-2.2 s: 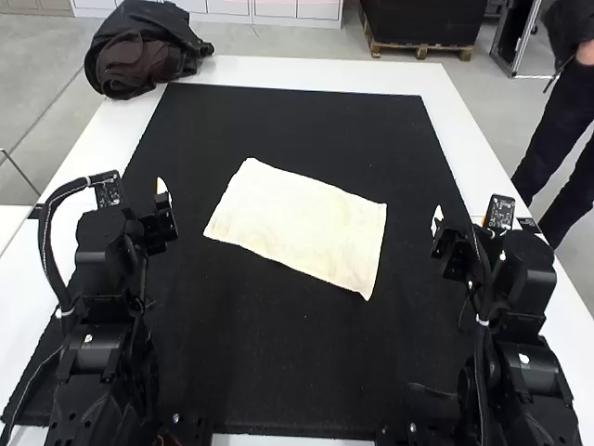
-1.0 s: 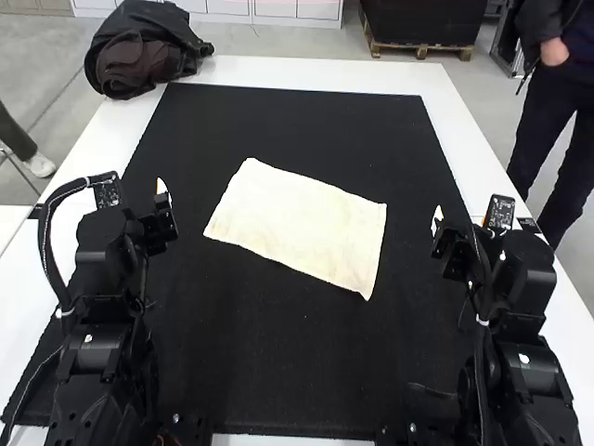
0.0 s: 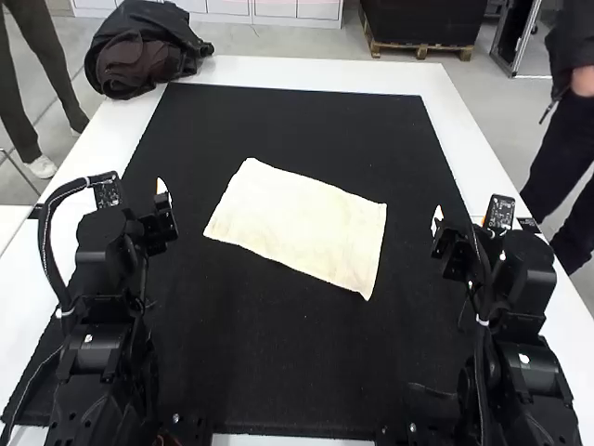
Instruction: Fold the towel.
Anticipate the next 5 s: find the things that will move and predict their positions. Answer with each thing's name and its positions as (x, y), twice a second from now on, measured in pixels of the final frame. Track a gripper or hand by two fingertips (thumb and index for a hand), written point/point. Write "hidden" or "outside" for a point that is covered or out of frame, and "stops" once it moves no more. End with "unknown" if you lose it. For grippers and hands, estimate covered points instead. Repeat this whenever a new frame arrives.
robot's left gripper: (113, 202)/(160, 183) (113, 201)/(160, 183) (114, 205)/(161, 184) (114, 205)/(160, 184) (115, 207)/(160, 185) (111, 193)/(158, 173) (89, 118)/(151, 120) (123, 72)/(174, 84) (178, 129)/(215, 139) (199, 143)/(232, 149) (208, 154)/(239, 160)
robot's right gripper: (441, 208)/(487, 213) (441, 208)/(487, 213) (441, 208)/(487, 212) (441, 208)/(486, 212) (441, 208)/(486, 212) (443, 204)/(491, 200) (452, 169)/(505, 158) (443, 100)/(488, 99) (423, 160)/(462, 163) (407, 191)/(443, 194) (387, 198)/(419, 202)

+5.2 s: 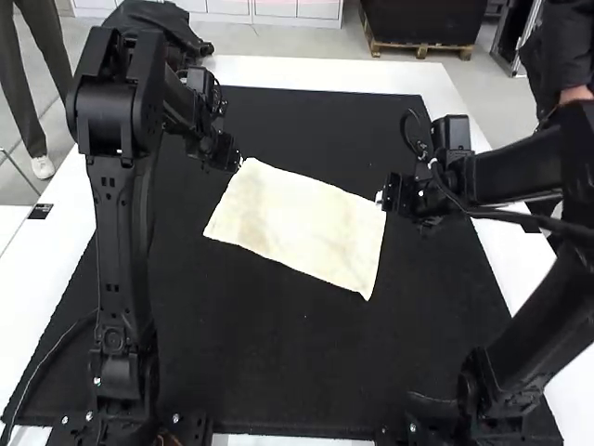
robot's left gripper: (210, 153)/(240, 159) (218, 157)/(247, 162) (224, 160)/(252, 165) (224, 164)/(252, 169) (225, 162)/(252, 167) (224, 163)/(252, 169) (227, 168)/(250, 173) (241, 168)/(241, 168) (242, 167)/(242, 167) (238, 165)/(238, 165) (236, 157)/(236, 157)
robot's right gripper: (379, 196)/(411, 200) (371, 194)/(401, 199) (368, 194)/(396, 200) (361, 204)/(389, 209) (361, 209)/(389, 215) (360, 209)/(388, 216) (363, 210)/(387, 216) (377, 214)/(377, 214) (376, 203)/(376, 203) (385, 198)/(385, 198) (385, 201)/(385, 201)

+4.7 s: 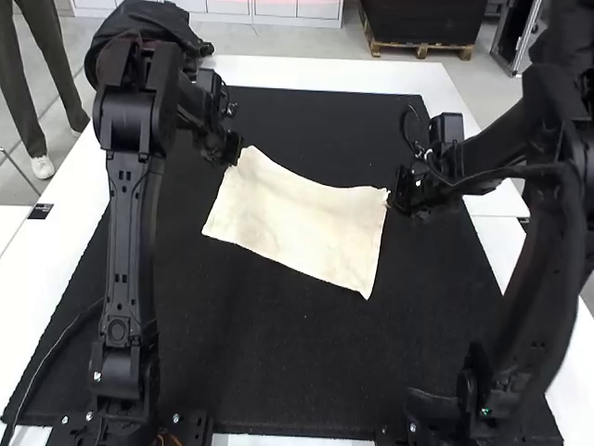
cream towel: (298, 221) (297, 225) (295, 230) (295, 238) (294, 242) (293, 246) stops
robot's left gripper: (238, 157)/(238, 157) (234, 163)/(234, 163) (231, 161)/(231, 161) (227, 175)/(227, 175) (219, 186)/(219, 186) (214, 201)/(214, 201) (197, 209)/(225, 211) (175, 198)/(210, 197) (172, 174)/(208, 172) (170, 162)/(206, 159) (168, 154)/(205, 151)
robot's right gripper: (385, 195)/(385, 195) (385, 200)/(385, 200) (381, 208)/(381, 208) (383, 221)/(383, 221) (384, 230)/(384, 230) (384, 244)/(384, 244) (378, 241)/(400, 249) (374, 244)/(402, 256) (373, 251)/(401, 262) (363, 252)/(391, 261) (361, 254)/(388, 262)

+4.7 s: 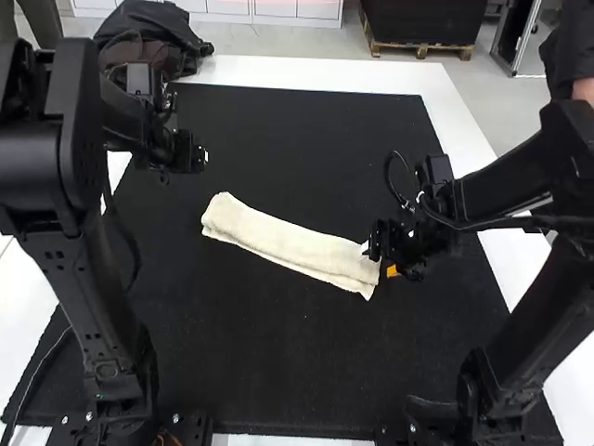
cream towel: (290, 246) (290, 246) (290, 246) (290, 246) (290, 246) (289, 247) (290, 247) (295, 240) (282, 237) (270, 233) (262, 229)
robot's left gripper: (169, 158)/(206, 155) (169, 154)/(205, 152) (169, 155)/(205, 152) (169, 156)/(205, 153) (169, 157)/(206, 153) (172, 158)/(209, 153) (170, 146)/(207, 141) (169, 147)/(207, 142) (166, 151)/(204, 145) (162, 148)/(201, 142) (157, 145)/(197, 136)
robot's right gripper: (361, 252)/(388, 260) (360, 257)/(387, 265) (359, 256)/(386, 264) (355, 250)/(382, 259) (354, 247)/(381, 255) (363, 254)/(373, 257) (363, 264)/(363, 264) (365, 225)/(365, 225) (330, 215)/(330, 215) (301, 205)/(301, 205) (274, 201)/(274, 201)

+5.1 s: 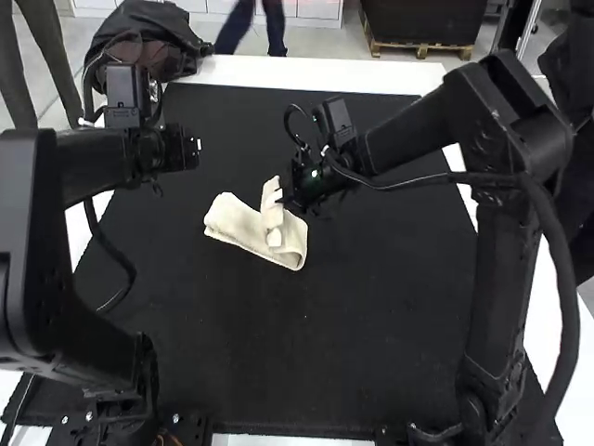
cream towel: (260, 229) (253, 227) (248, 225) (245, 223) (243, 222) stops
robot's left gripper: (156, 149)/(197, 140) (153, 148)/(194, 139) (148, 159)/(189, 148) (148, 162)/(189, 151) (147, 158)/(188, 147) (147, 157)/(188, 146) (146, 157)/(188, 146) (145, 153)/(187, 143) (142, 141)/(185, 130) (136, 90)/(183, 80) (123, 65)/(176, 55)
robot's right gripper: (269, 200)/(269, 200) (250, 196)/(250, 196) (232, 191)/(232, 191) (218, 177)/(227, 181) (217, 169)/(226, 173) (228, 186)/(228, 186) (230, 197)/(230, 197) (233, 214)/(233, 214) (226, 156)/(226, 156) (275, 17)/(276, 17) outside

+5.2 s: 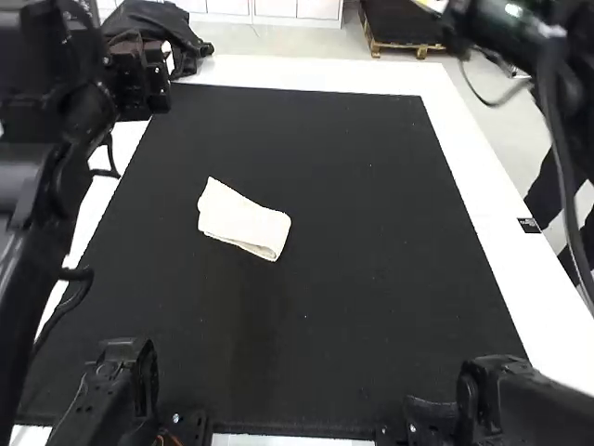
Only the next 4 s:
cream towel: (241, 220) (241, 220) (241, 220) (241, 220) (241, 220) (241, 220) (241, 220) (272, 206) (428, 142)
hand on the left: outside outside outside outside (568, 64)/(557, 85) (429, 127)/(416, 145) (315, 194)/(306, 210) (309, 209)/(301, 221) (449, 63)/(440, 70)
hand on the right: outside outside outside outside outside outside (583, 104)/(578, 112) (565, 99)/(560, 110) (484, 62)/(481, 72)
robot's left gripper: (110, 55)/(167, 46) (74, 26)/(143, 18) (43, 35)/(123, 31) (106, 89)/(170, 103) (116, 119)/(175, 133) (123, 186)/(173, 186) stops
robot's right gripper: outside outside (548, 23)/outside (495, 142)/(558, 150) (515, 145)/(579, 163) (461, 205)/(511, 213) (450, 205)/(498, 209) stops

